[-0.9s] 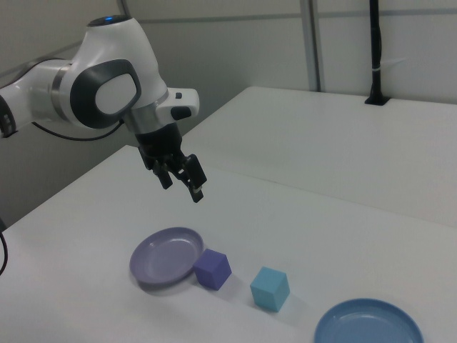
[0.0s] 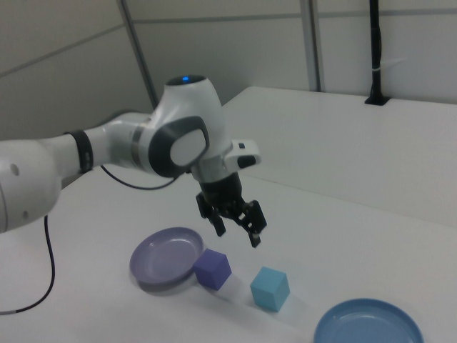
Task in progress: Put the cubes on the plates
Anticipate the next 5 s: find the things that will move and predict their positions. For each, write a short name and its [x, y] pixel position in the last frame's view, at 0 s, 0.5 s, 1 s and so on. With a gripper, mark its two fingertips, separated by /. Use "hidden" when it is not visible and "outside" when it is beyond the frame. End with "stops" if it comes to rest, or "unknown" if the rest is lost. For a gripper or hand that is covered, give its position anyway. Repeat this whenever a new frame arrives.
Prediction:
light blue cube: [270, 289] [274, 290] [277, 290] [277, 289] [283, 287] [297, 285] [310, 284] [332, 305] [355, 327] [358, 330] [361, 332]
gripper: [255, 244]/[223, 234] [289, 279]/[258, 271] [300, 287]/[271, 280] [304, 282]/[274, 274] [284, 285]/[252, 272] [288, 294]/[260, 282] [318, 290]/[297, 278] outside/[349, 333] [352, 302]/[315, 278] [268, 261]/[237, 241] [230, 266]/[202, 250]

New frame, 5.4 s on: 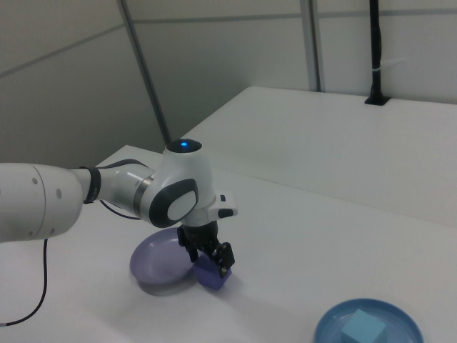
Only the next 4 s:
purple cube: [212, 269] [193, 260] [173, 251] [172, 251] [176, 254] stops
gripper: [223, 275]/[196, 261] [220, 270]/[203, 261] [181, 251]/[166, 244] [177, 238]/[155, 228] [171, 214]/[147, 202] [205, 220]/[177, 205] [223, 209]/[195, 194] [226, 208]/[197, 195] [227, 202]/[197, 189]

